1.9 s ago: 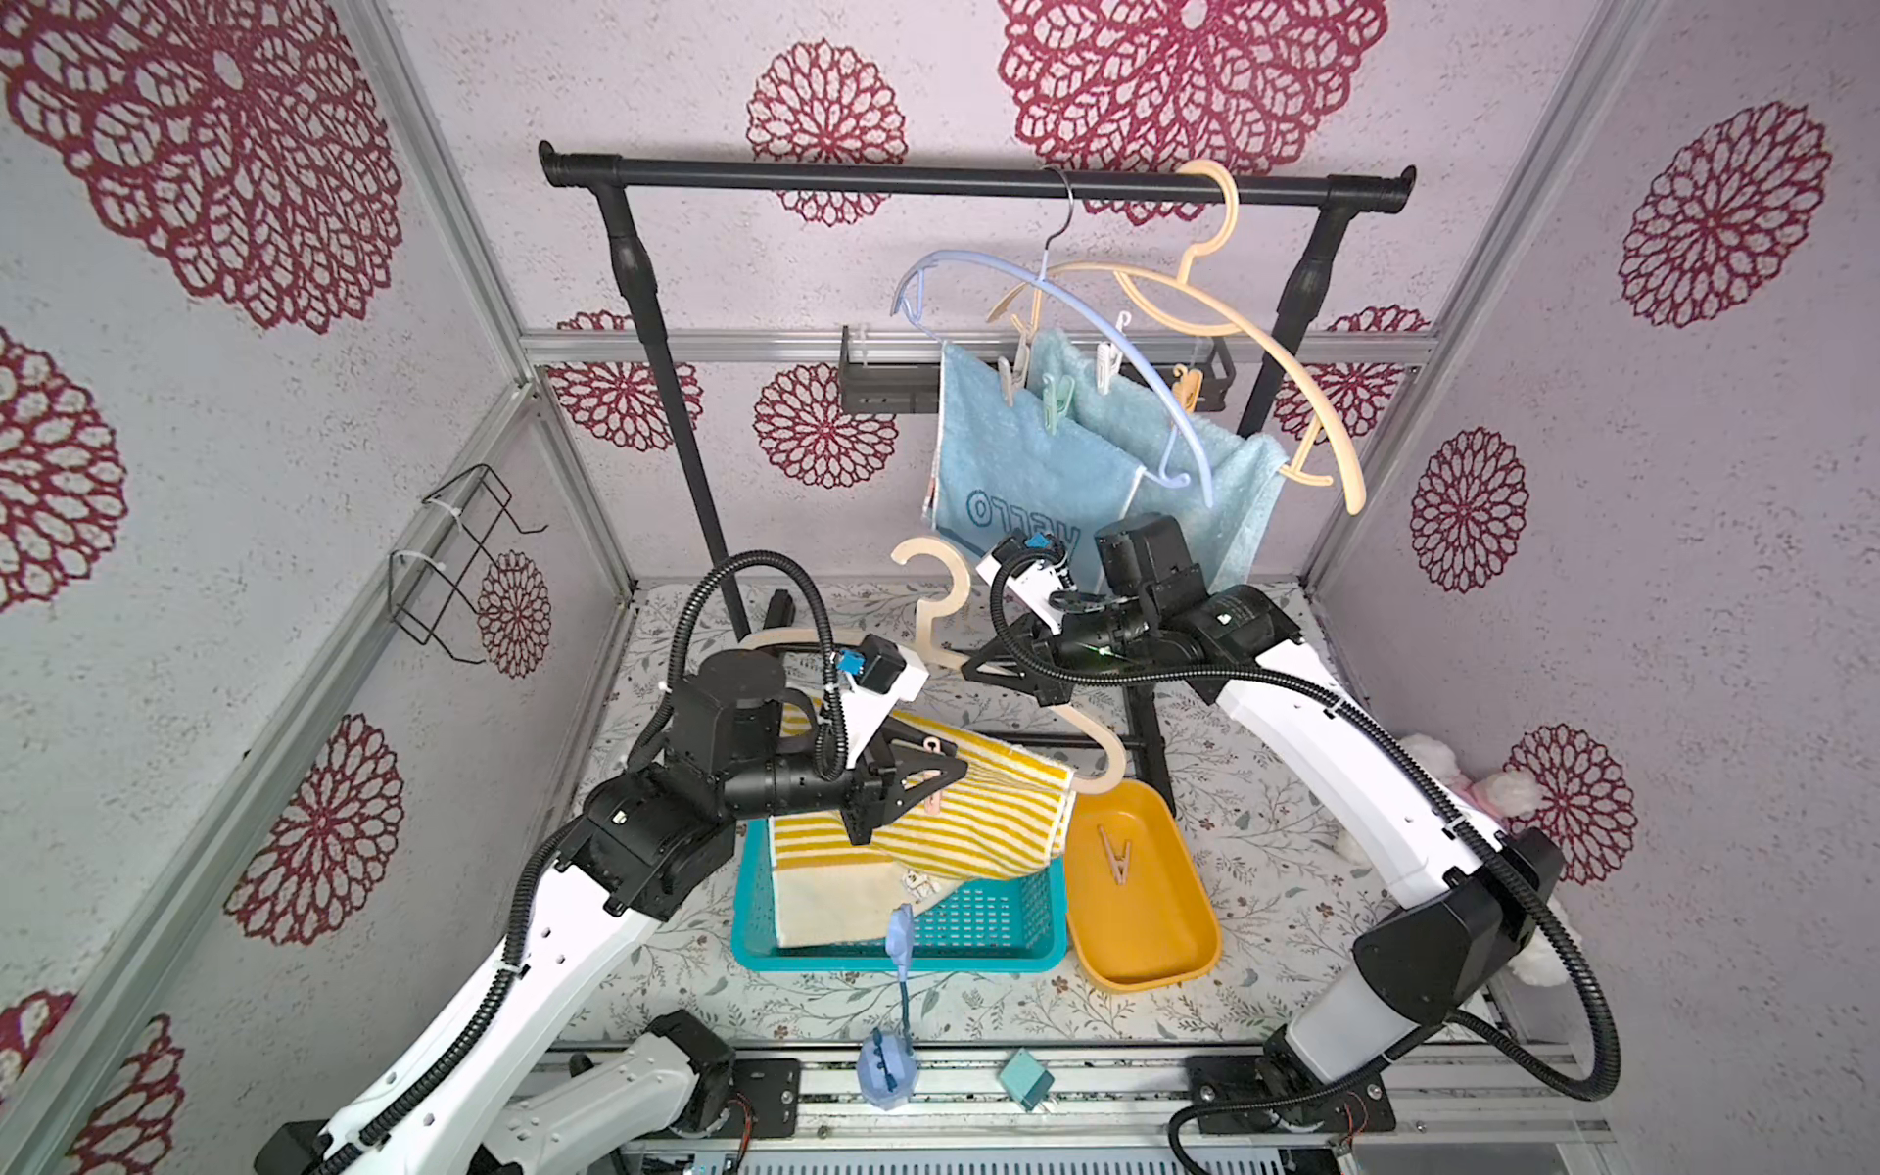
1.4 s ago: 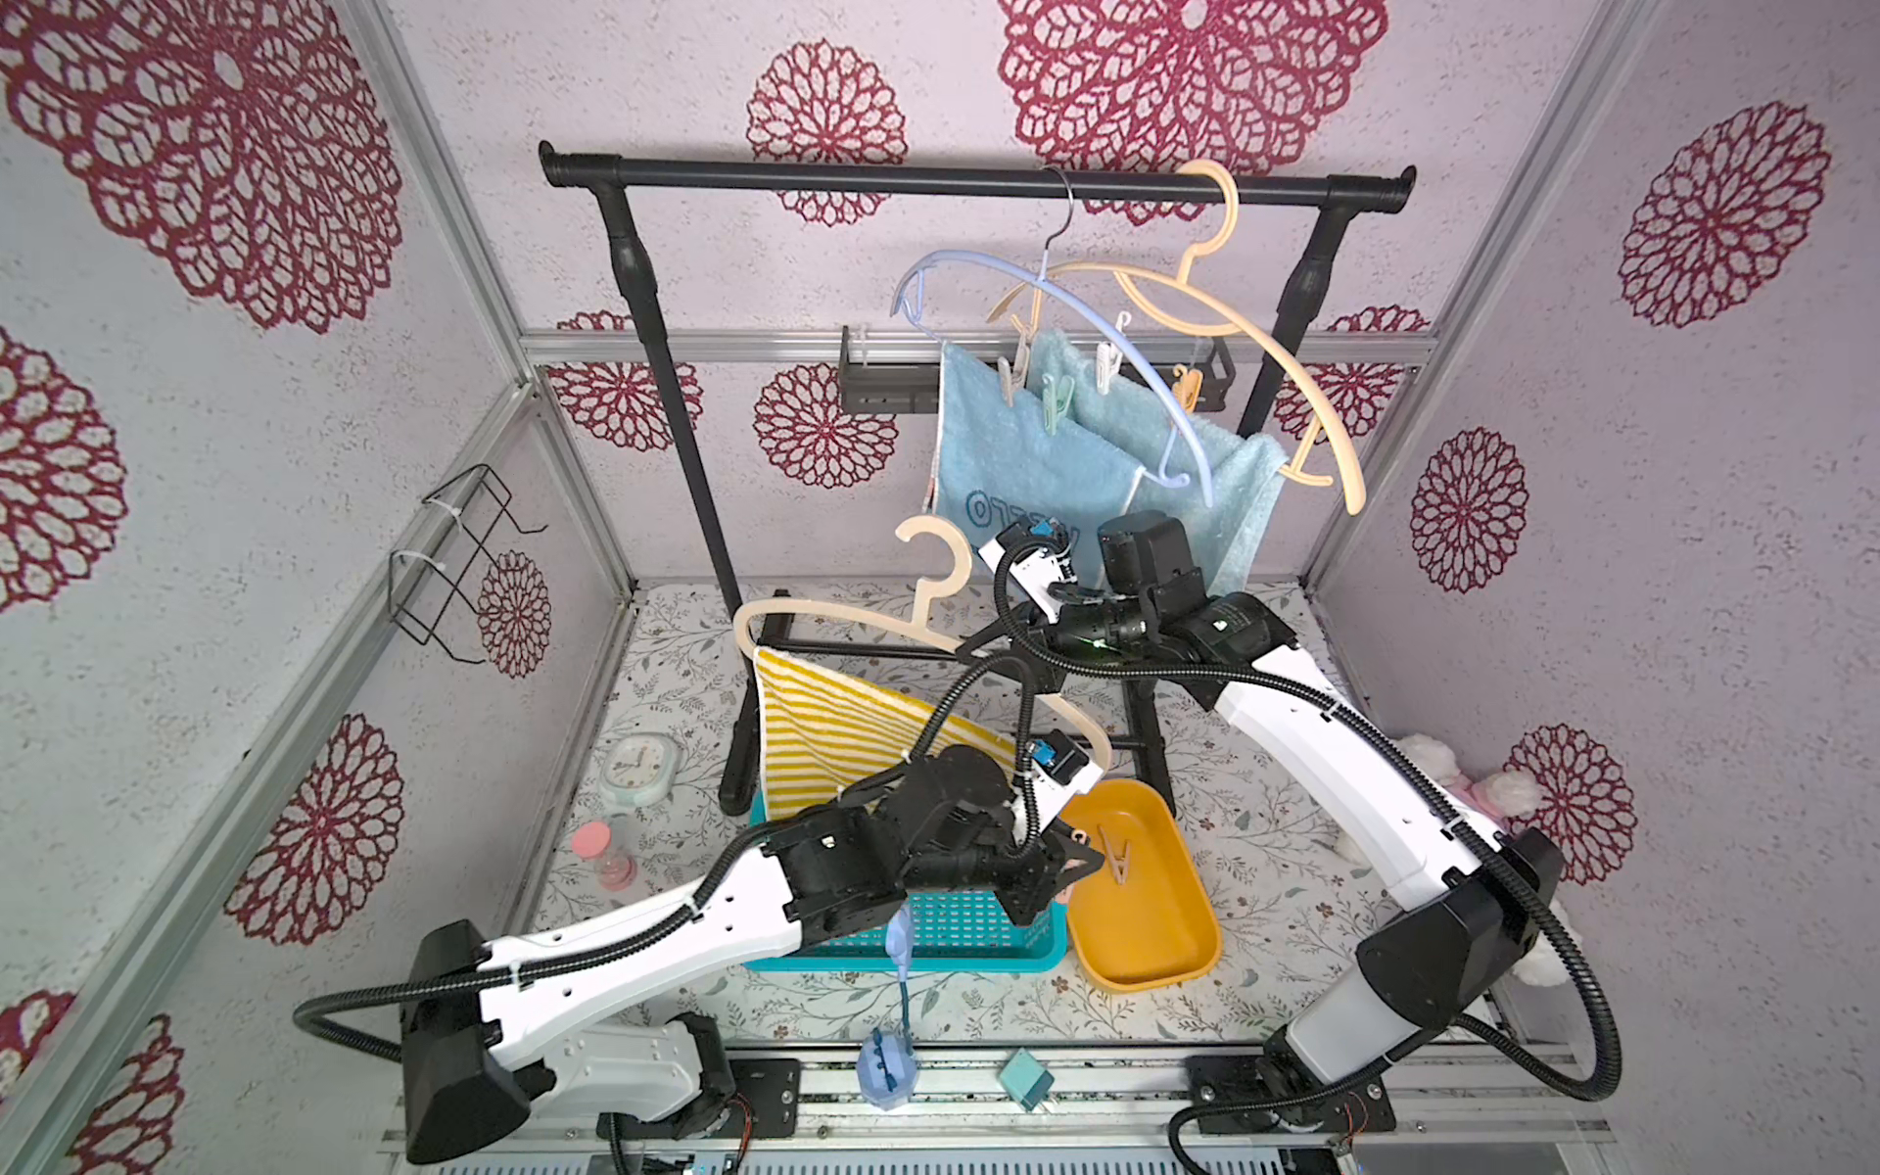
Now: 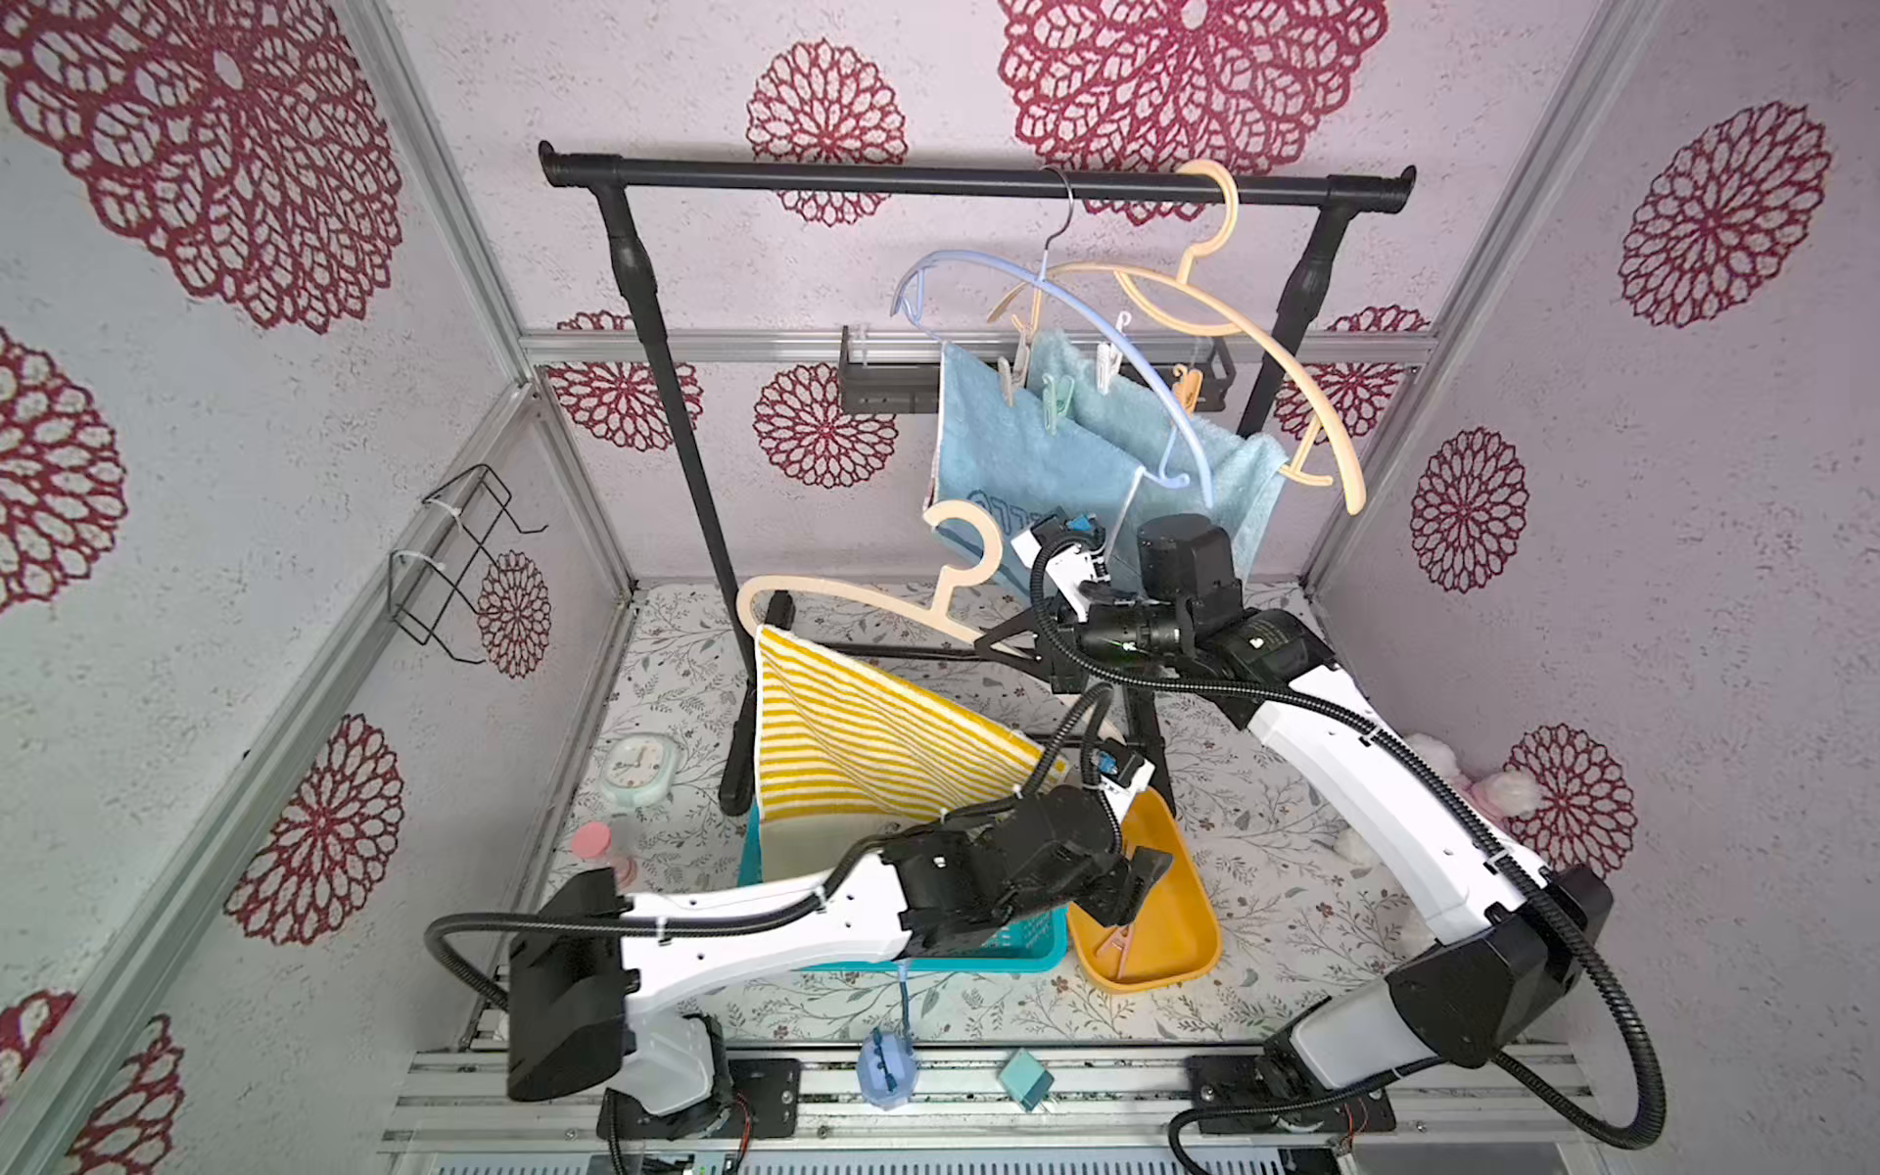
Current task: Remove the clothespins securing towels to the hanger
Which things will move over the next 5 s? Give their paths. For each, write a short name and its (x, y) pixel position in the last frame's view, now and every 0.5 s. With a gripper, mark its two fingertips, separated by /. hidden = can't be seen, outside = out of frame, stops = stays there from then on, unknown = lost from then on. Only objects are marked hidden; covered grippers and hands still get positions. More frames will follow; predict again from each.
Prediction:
beige plastic hanger: (940, 640) (952, 646) (958, 655) (966, 637) (975, 625) (972, 618) (970, 610) (972, 599) (981, 595) (1000, 595) (1016, 593)
yellow striped towel: (896, 764) (911, 755) (911, 761) (912, 751) (919, 746) (916, 745) (917, 738) (920, 731) (899, 734) (824, 695) (733, 644)
robot's left gripper: (1115, 821)/(1167, 858) (886, 701)/(948, 723) (721, 747)/(805, 748) (720, 737)/(796, 733) (756, 719)/(813, 724) (738, 693)/(800, 700) (797, 690)/(806, 693) (804, 703)/(807, 705) (774, 697)/(777, 700) (605, 579)/(609, 580) (470, 433)/(476, 433)
robot's right gripper: (980, 644)/(982, 642) (994, 645)/(996, 642) (1003, 657)/(1005, 655) (1019, 640)/(1019, 638) (1029, 626)/(1029, 625) (1028, 625)/(1028, 624) (1028, 619)/(1028, 618) (1027, 596)/(1028, 595) (1027, 591)/(1029, 590) (1039, 593)/(1042, 592) (1055, 589)/(1059, 588)

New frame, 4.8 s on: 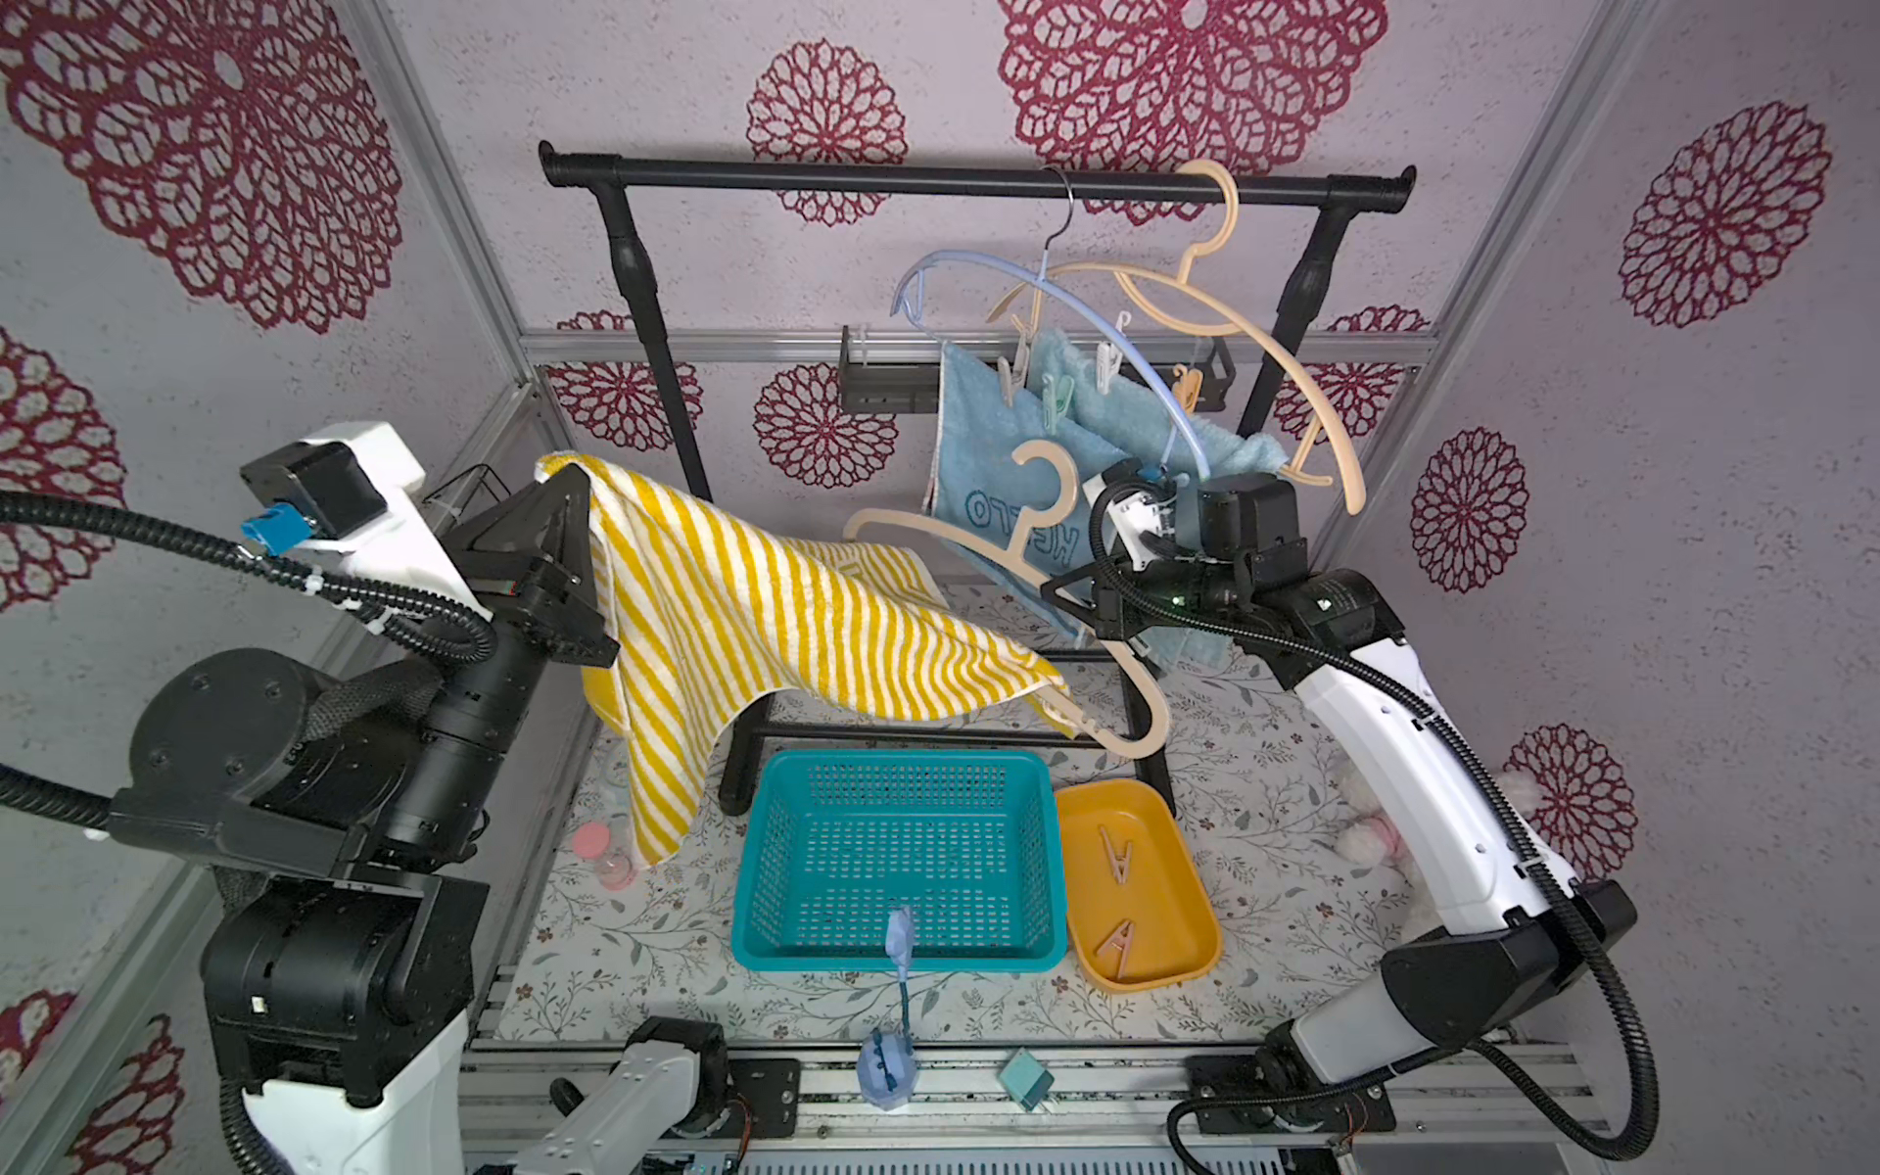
beige plastic hanger: (1010, 593) (1024, 592) (1037, 590) (1043, 591) stops
yellow striped towel: (764, 623) (687, 676) (611, 728) (734, 683) (743, 770) (811, 661) (846, 778) (861, 815) (864, 836) (866, 852) (870, 867)
robot's left gripper: (566, 471)/(571, 471) (274, 464)/(282, 463) (602, 431)/(607, 431) (586, 474)/(591, 475) (704, 478)/(708, 478) (760, 504)/(763, 505) (824, 572)/(827, 572) (899, 643)/(902, 644) (905, 658)/(959, 671) (899, 704)/(948, 717) (898, 780)/(964, 791)

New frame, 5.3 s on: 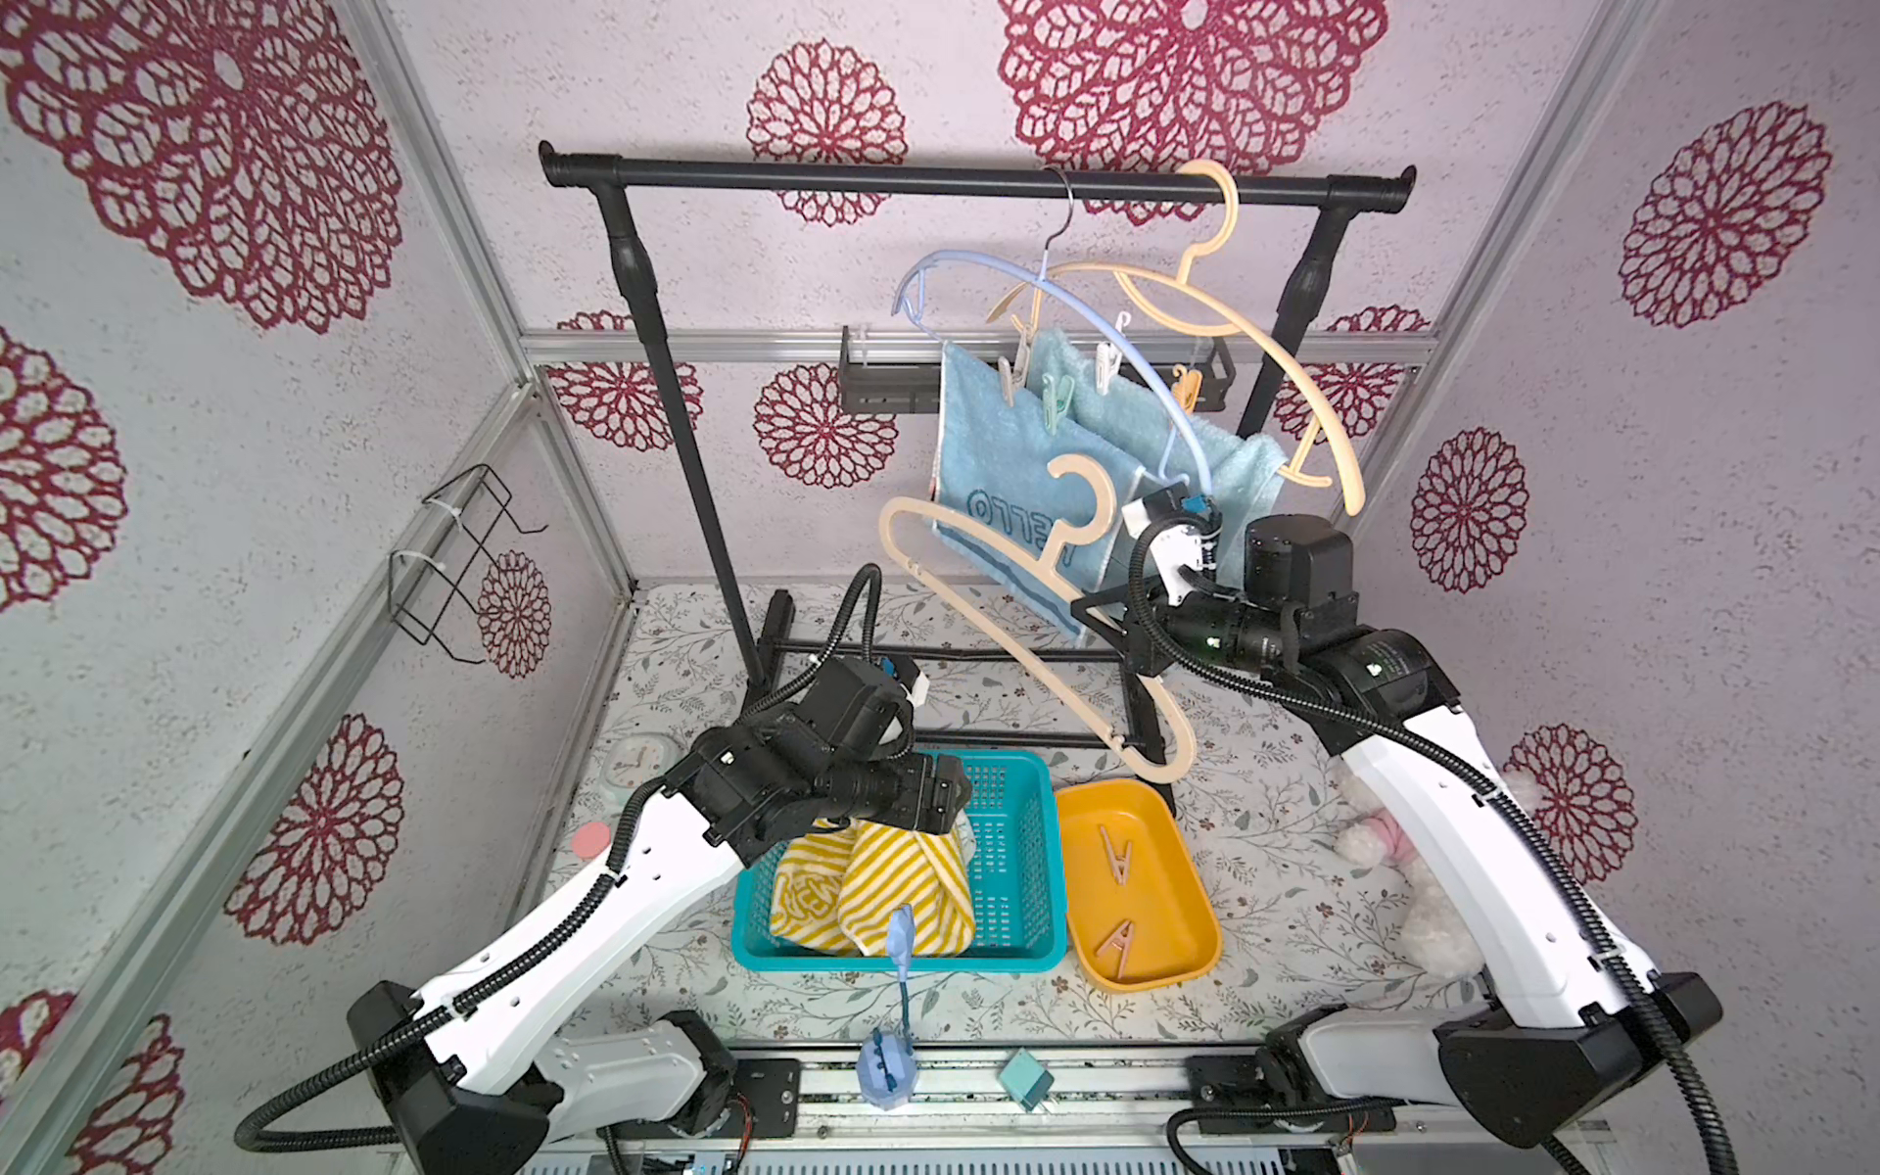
beige plastic hanger: (1043, 605) (1022, 641) (994, 696) (982, 714) (977, 714) (975, 711) (975, 709) (969, 701) (953, 687) (939, 673) (936, 650)
robot's left gripper: (896, 779)/(968, 793) (814, 661)/(885, 672) (917, 606)/(952, 638) (937, 655)/(949, 686) (927, 653)/(946, 698) (933, 658)/(947, 694) (939, 673)/(947, 694) (938, 694)/(940, 699) (910, 673)/(911, 678) (900, 663)/(902, 668) (895, 646)/(897, 652)
robot's right gripper: (1077, 607)/(1080, 605) (1062, 635)/(1065, 633) (1028, 704)/(1030, 701) (1025, 701)/(1026, 698) (1021, 704)/(1022, 701) (1017, 702)/(1018, 699) (1017, 699)/(1018, 695) (1071, 671)/(1080, 641) (1151, 686)/(1157, 663) stops

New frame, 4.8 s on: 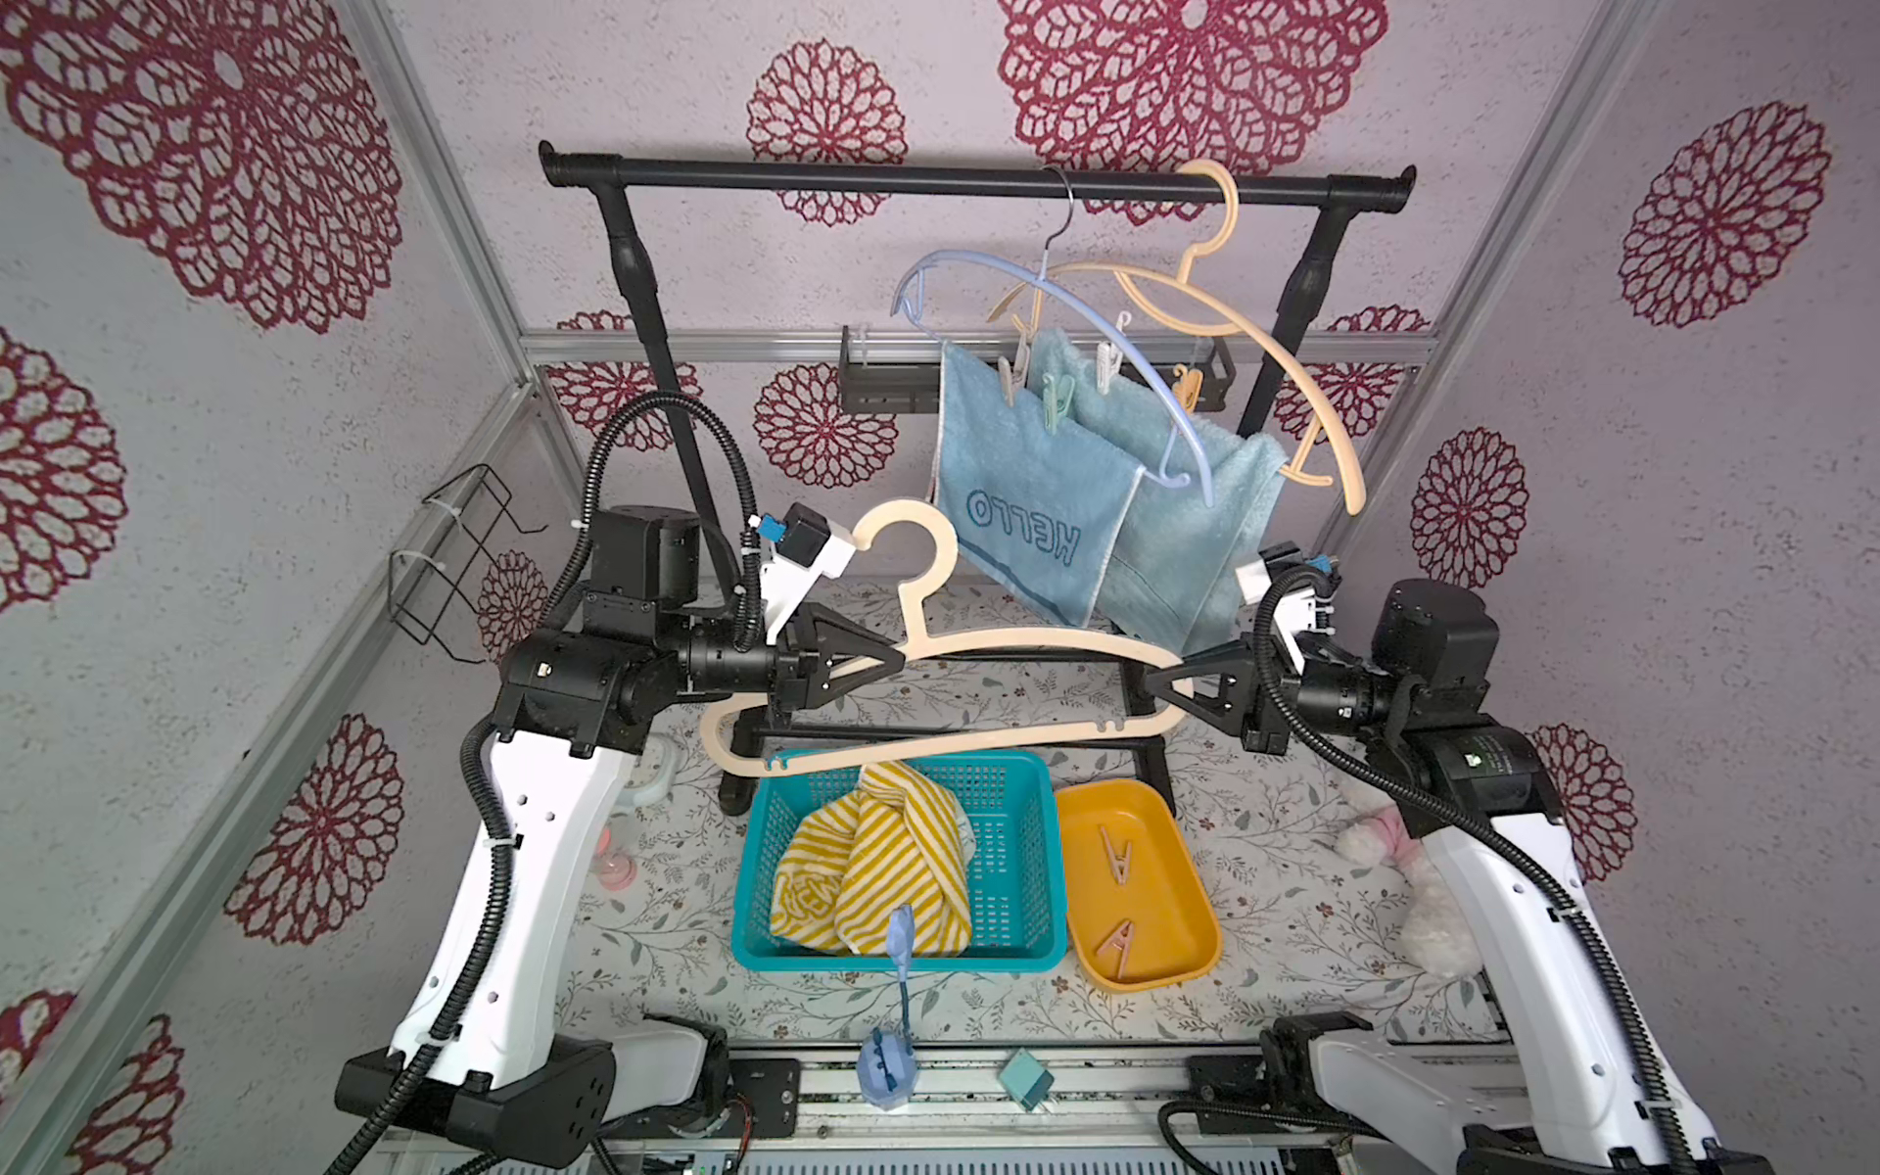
beige plastic hanger: (937, 664) (934, 629) (975, 467) (928, 420) (943, 329) (940, 326) (943, 329) (929, 345) (905, 349) stops
robot's left gripper: (898, 655)/(900, 660) (846, 590)/(889, 637) (703, 564)/(787, 589) (692, 596)/(773, 611) (699, 595)/(778, 610) (705, 601)/(782, 618) (709, 605)/(785, 622) stops
robot's right gripper: (1148, 679)/(1147, 677) (1155, 647)/(1155, 644) (1163, 545)/(1164, 544) (1105, 515)/(1108, 513) (1105, 458)/(1110, 456) (1076, 452)/(1081, 451) (1066, 443)/(1072, 442) (1047, 461)/(1052, 460) (1015, 454)/(1021, 453) (1017, 454)/(1022, 453) (1008, 472)/(1043, 463)

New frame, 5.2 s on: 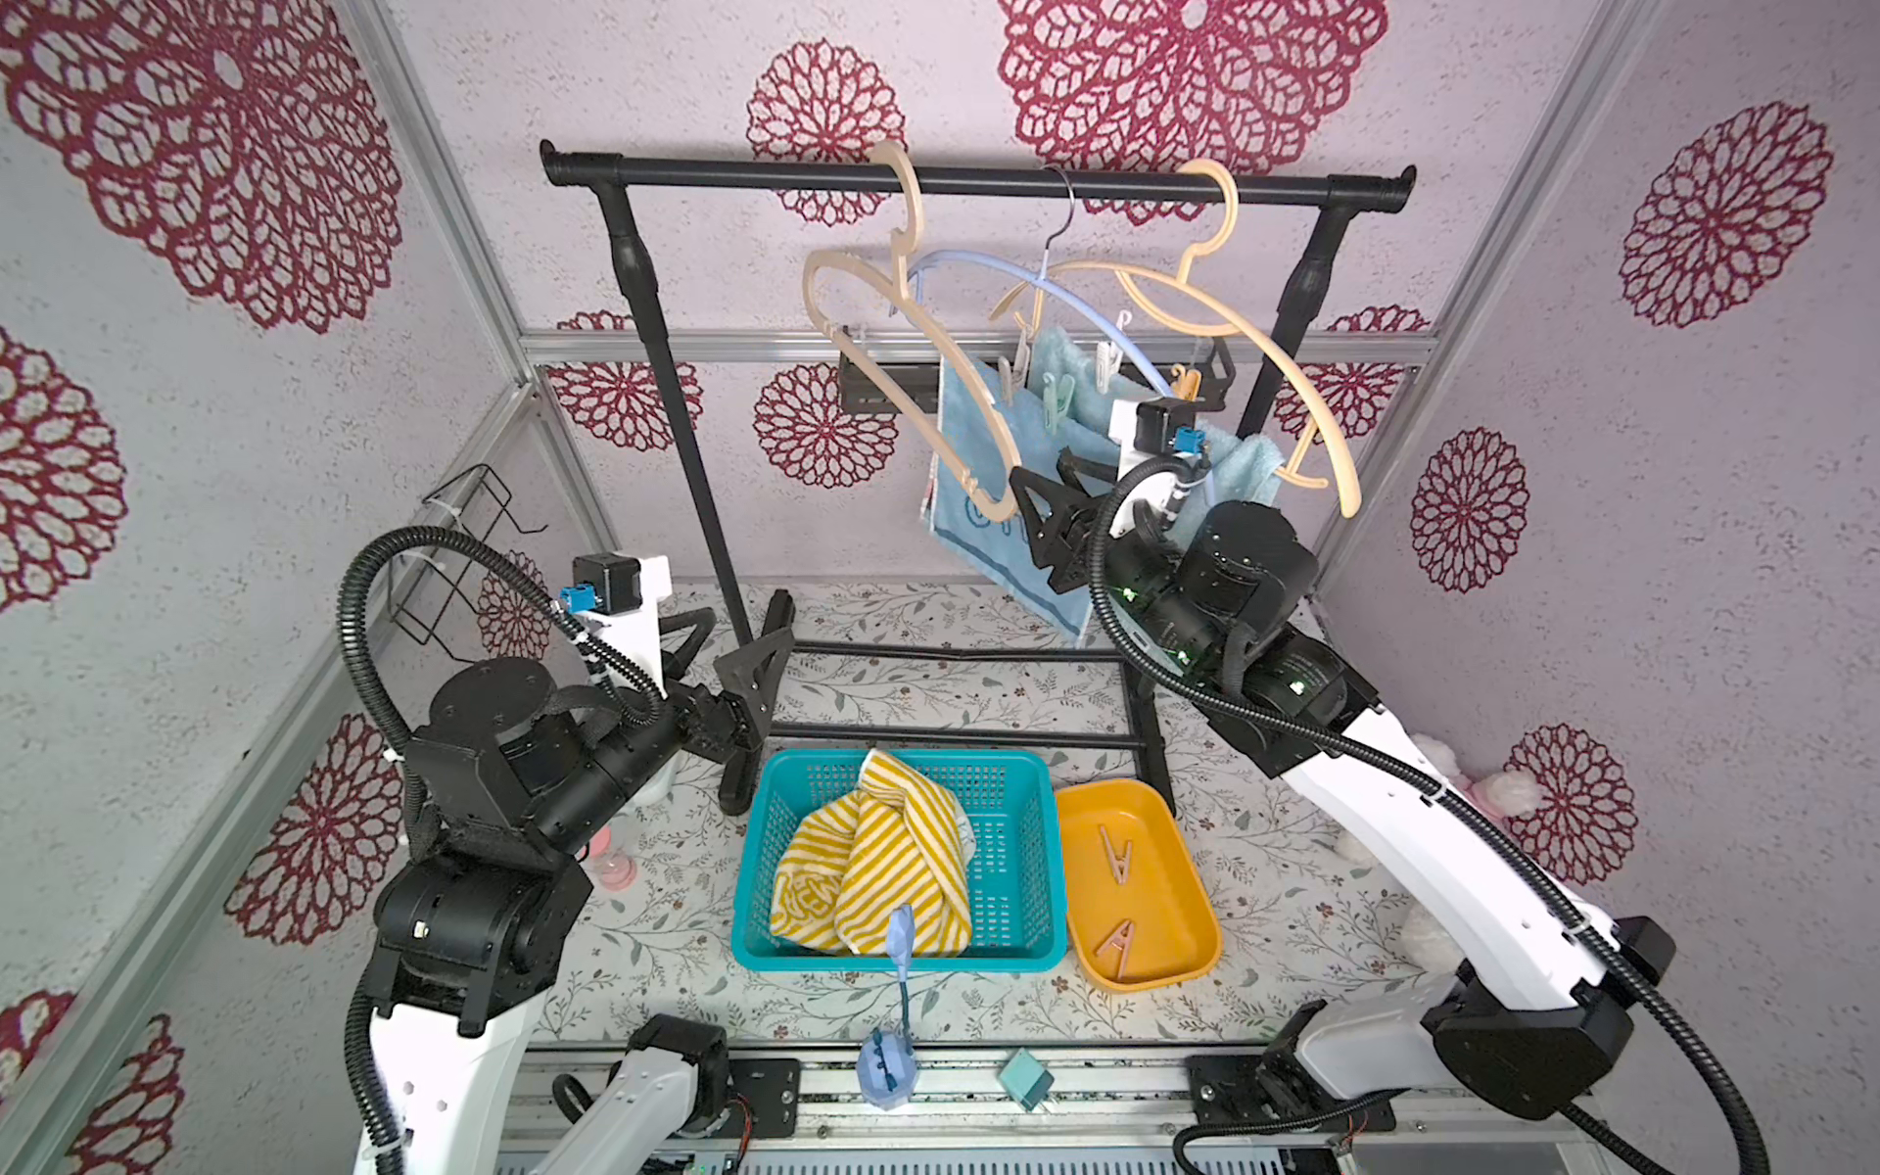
light blue hanger: (1054, 329) (1054, 329) (1054, 329) (1054, 329) (1056, 328) (1057, 326) (1057, 321) (1059, 311) (1066, 291) (1083, 281) (1090, 343)
blue HELLO towel: (1031, 479) (1031, 479) (1031, 479) (1031, 479) (1031, 481) (1031, 485) (1033, 485) (1036, 480) (1045, 464) (1060, 459) (1068, 514)
beige clothespin: (1014, 370) (1014, 370) (1014, 370) (1014, 370) (1016, 369) (1019, 367) (1019, 364) (1020, 354) (1028, 332) (1044, 324) (1049, 383)
mint green clothespin: (1057, 397) (1057, 397) (1057, 397) (1057, 397) (1057, 397) (1057, 397) (1057, 393) (1060, 385) (1069, 367) (1086, 363) (1092, 422)
robot's left gripper: (715, 613)/(790, 631) (722, 605)/(795, 619) (762, 577)/(839, 585) (778, 537)/(859, 550) (787, 544)/(865, 559) stops
robot's right gripper: (1015, 474)/(1058, 462) (1084, 492)/(1128, 471) (1160, 459)/(1203, 440) (1142, 431)/(1177, 417) (1140, 409)/(1159, 401) (1139, 410)/(1147, 407) (1141, 403)/(1148, 400) (1146, 388)/(1154, 385) (1153, 381)/(1160, 378) (1179, 380)/(1187, 377) (1198, 425)/(1206, 421)

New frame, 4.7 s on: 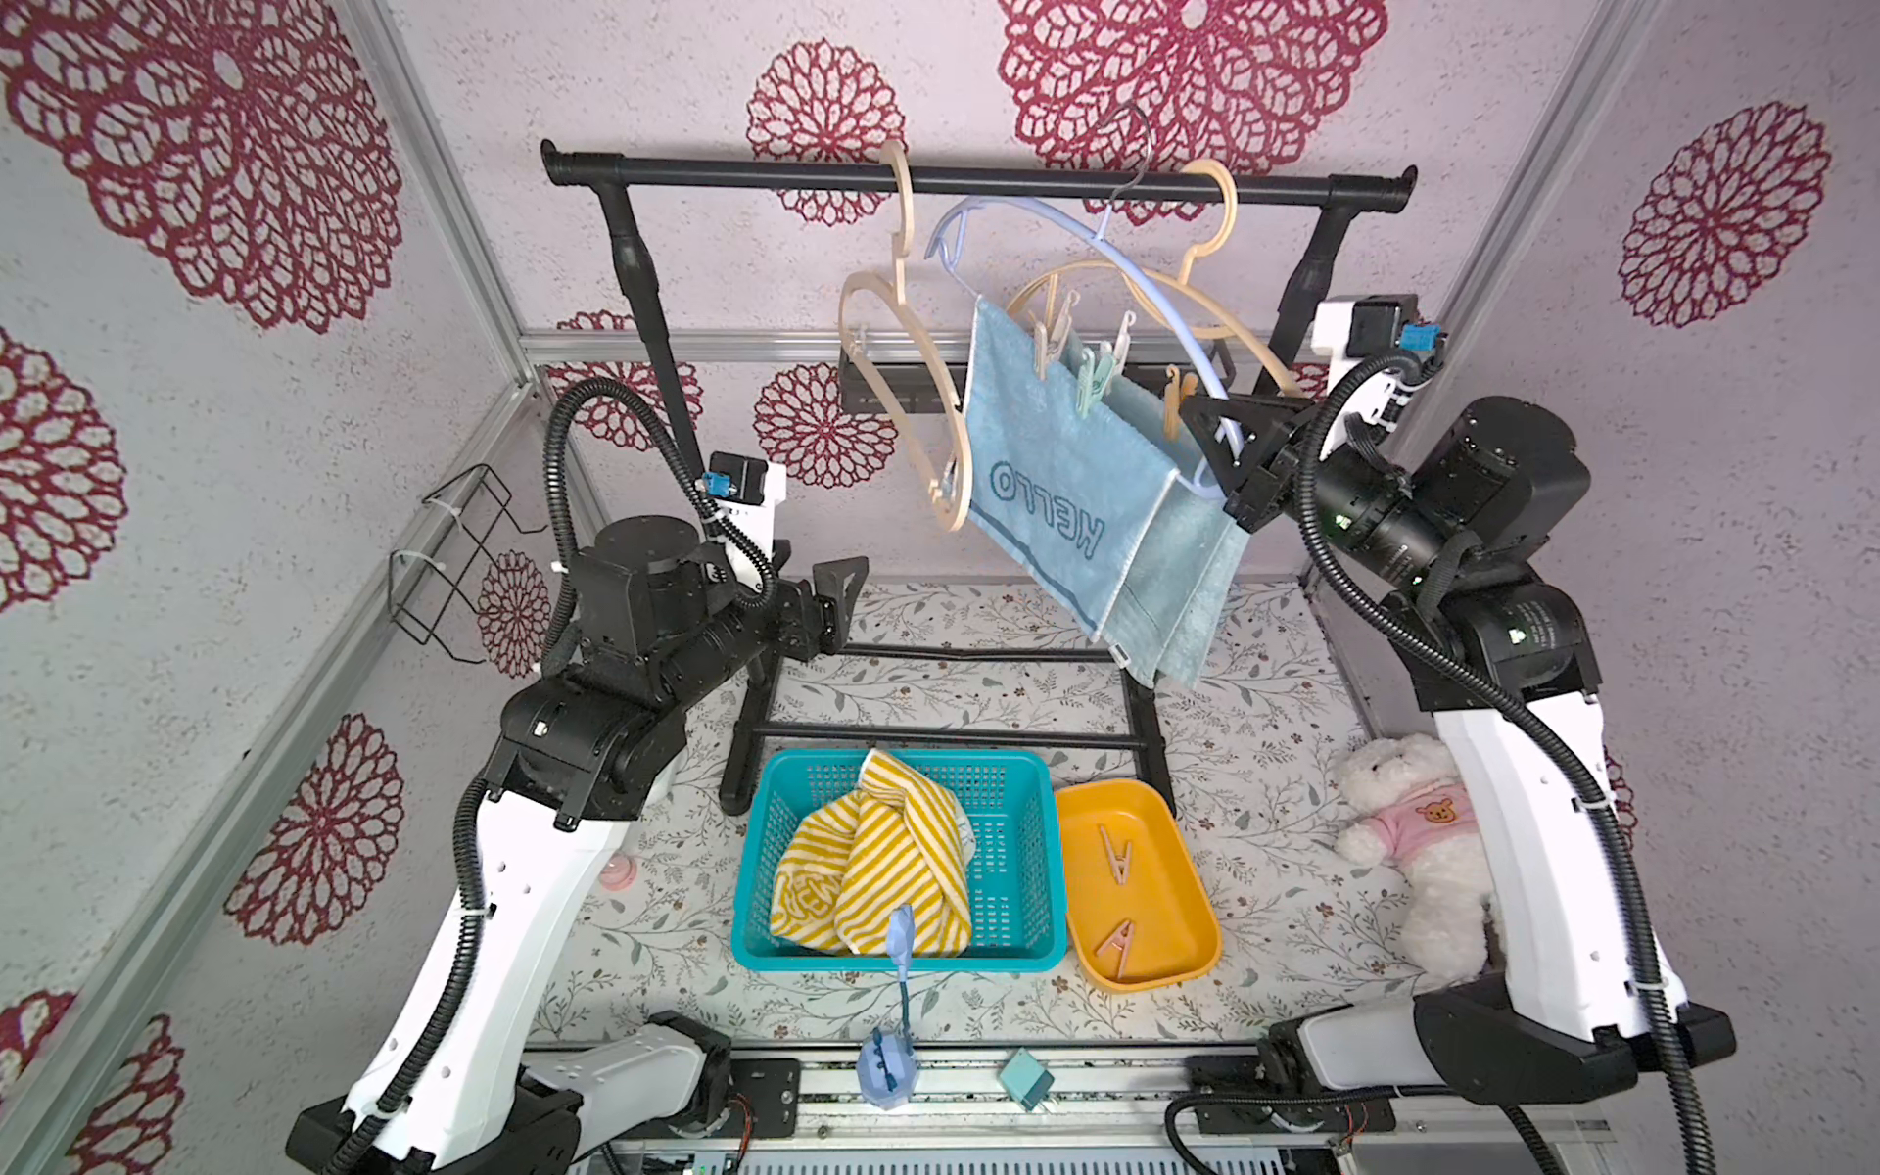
light blue hanger: (1093, 291) (1087, 389) (1082, 486) (1067, 598) (1039, 663) (1019, 688) (965, 696) (922, 699) stops
blue HELLO towel: (1069, 470) (1068, 553) (1067, 635) (1060, 747) (1048, 801) (1034, 823) (992, 833) (951, 837) stops
beige clothespin: (1052, 335) (1046, 424) (1041, 514) (1026, 624) (1000, 684) (975, 721) (931, 739) (892, 752) stops
mint green clothespin: (1096, 376) (1089, 463) (1082, 549) (1074, 656) (1057, 716) (1040, 747) (996, 755) (957, 758) stops
robot's left gripper: (789, 548)/(863, 564) (792, 553)/(865, 571) (805, 581)/(874, 607) (856, 627)/(915, 671) (888, 642)/(941, 697) (894, 631)/(945, 700) (916, 618)/(962, 689) (915, 627)/(957, 699) (907, 638)/(929, 678) (888, 633)/(922, 694) (883, 639)/(907, 685)
robot's right gripper: (1190, 401)/(1198, 397) (1192, 459)/(1199, 456) (1177, 551)/(1183, 548) (1173, 663)/(1178, 659) (1164, 715)/(1167, 709) (1155, 736)/(1156, 729) (1116, 716)/(1116, 709) (1069, 725)/(1068, 718) stops

